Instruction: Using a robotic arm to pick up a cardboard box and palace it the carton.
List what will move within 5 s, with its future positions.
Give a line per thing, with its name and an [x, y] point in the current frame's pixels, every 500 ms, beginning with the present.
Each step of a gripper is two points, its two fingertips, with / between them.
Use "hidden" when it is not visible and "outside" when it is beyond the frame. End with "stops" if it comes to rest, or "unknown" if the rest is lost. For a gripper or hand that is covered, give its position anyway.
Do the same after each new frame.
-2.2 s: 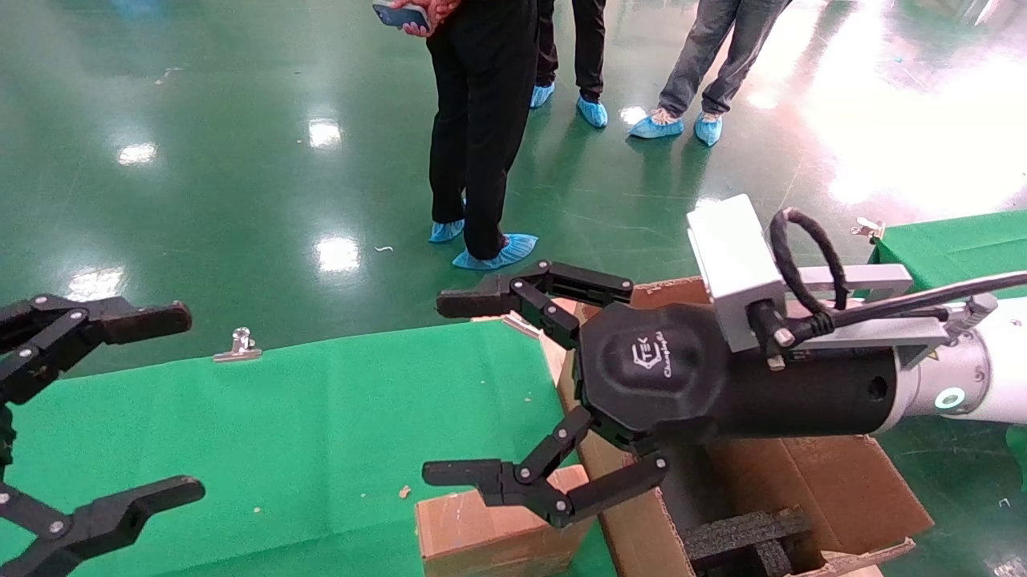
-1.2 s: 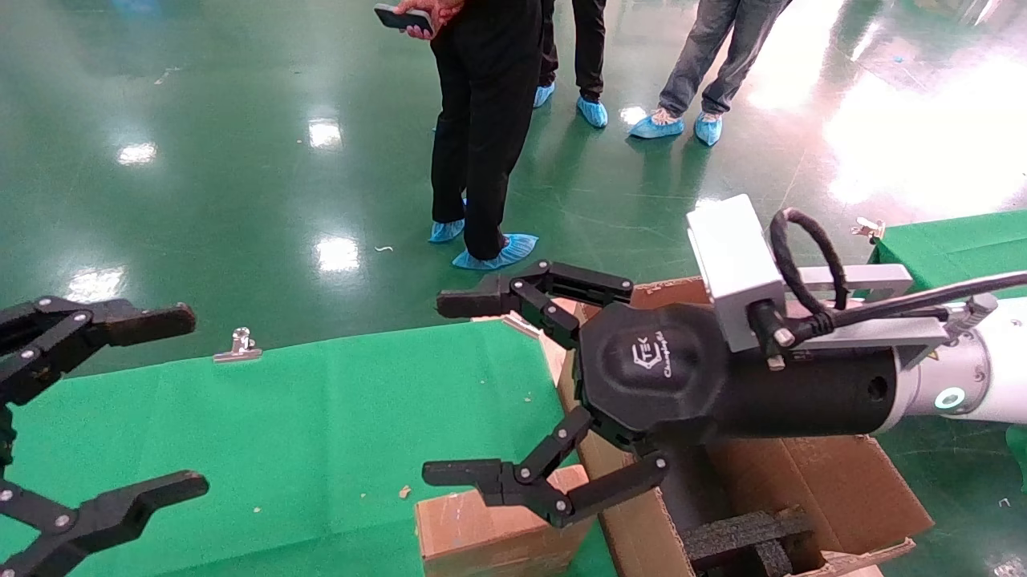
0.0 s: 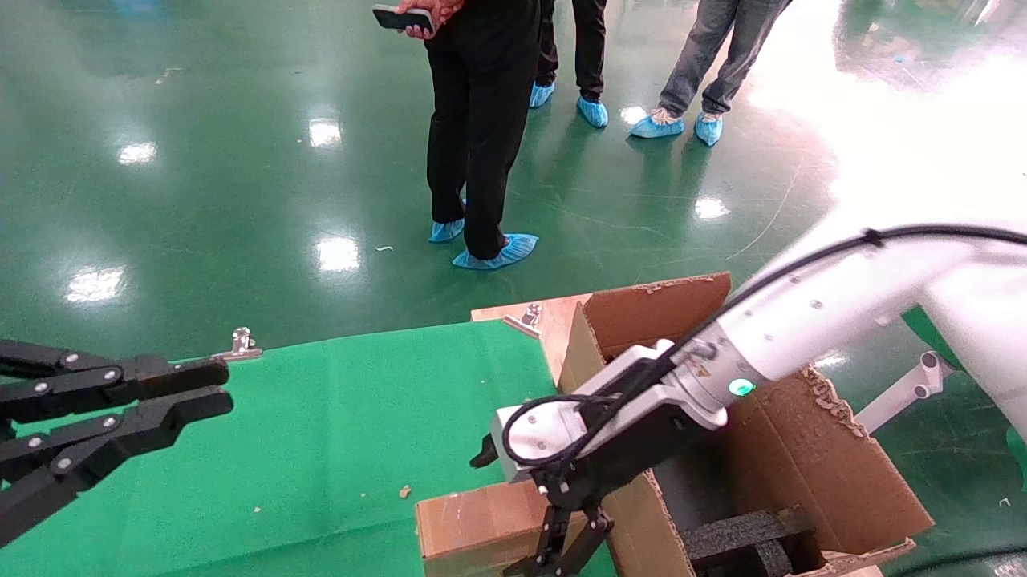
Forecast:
small cardboard box: [504, 532] [504, 532] [504, 532] [504, 532] [509, 530] [527, 436] [546, 341] [616, 294] [765, 319] [799, 349] [815, 386]
robot's left gripper: [146, 415]/[141, 378] [146, 400]/[145, 392] [146, 403]/[144, 389] [144, 423]/[138, 371] [129, 462]/[117, 345] [113, 485]/[100, 334] stops
robot's right gripper: [502, 554]/[476, 467] [529, 545]/[494, 471] [533, 542]/[497, 471] [529, 541]/[496, 476] [519, 532]/[498, 491] [520, 449]/[511, 430] [541, 317]/[534, 299] [625, 261]/[620, 244] [767, 292]/[765, 277] [801, 332]/[805, 321] [825, 363]/[833, 357]

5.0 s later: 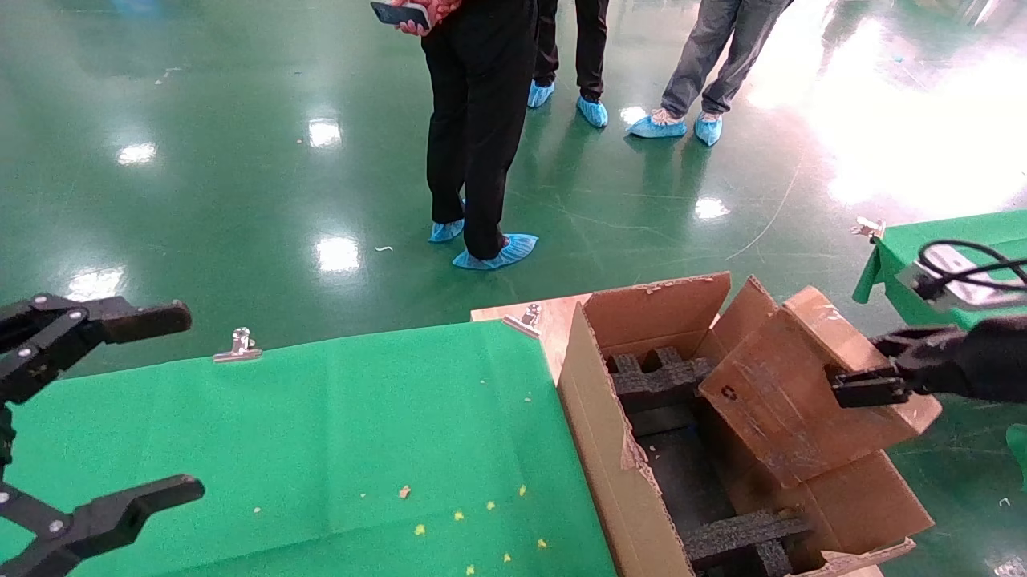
small cardboard box: [815, 386] [820, 410] [818, 410] [807, 414] [796, 418] [784, 425] [770, 436] [761, 446] [759, 447] [749, 454] [739, 461]
robot's right gripper: [825, 363]/[833, 357] [831, 384]/[841, 380] [826, 391]/[836, 388] [808, 398]/[818, 396] [804, 395]/[814, 393] [787, 407]/[796, 405] [771, 420]/[780, 419] [759, 433]/[768, 430] [751, 437]/[760, 435] [747, 437]/[764, 432] [732, 413]/[769, 402]

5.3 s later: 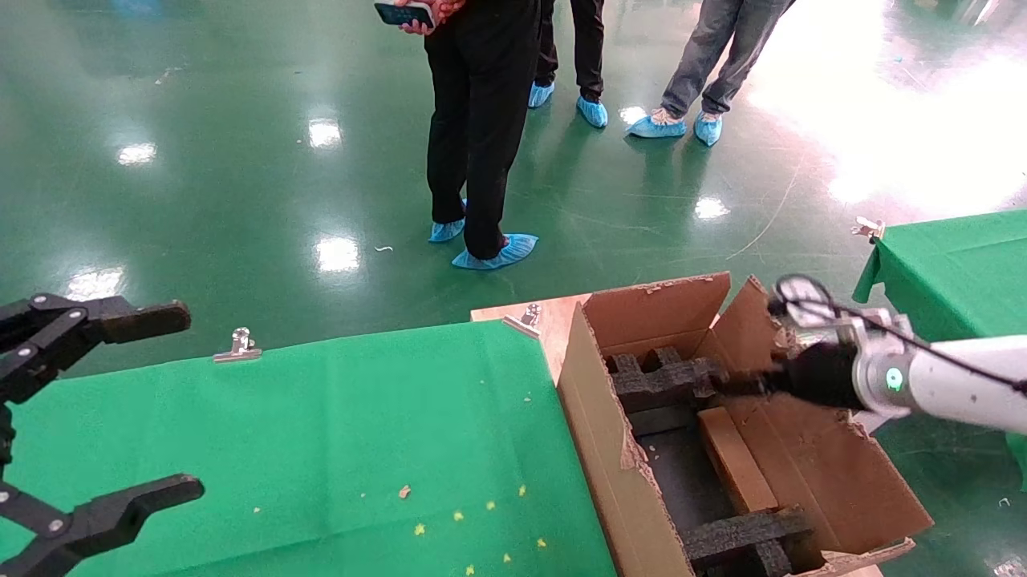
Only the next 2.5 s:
robot's right gripper: [706, 366]/[750, 349] [620, 316]/[664, 285] [572, 322]/[611, 282] [532, 336]/[568, 289] [476, 360]/[506, 298] [438, 389]/[461, 304]

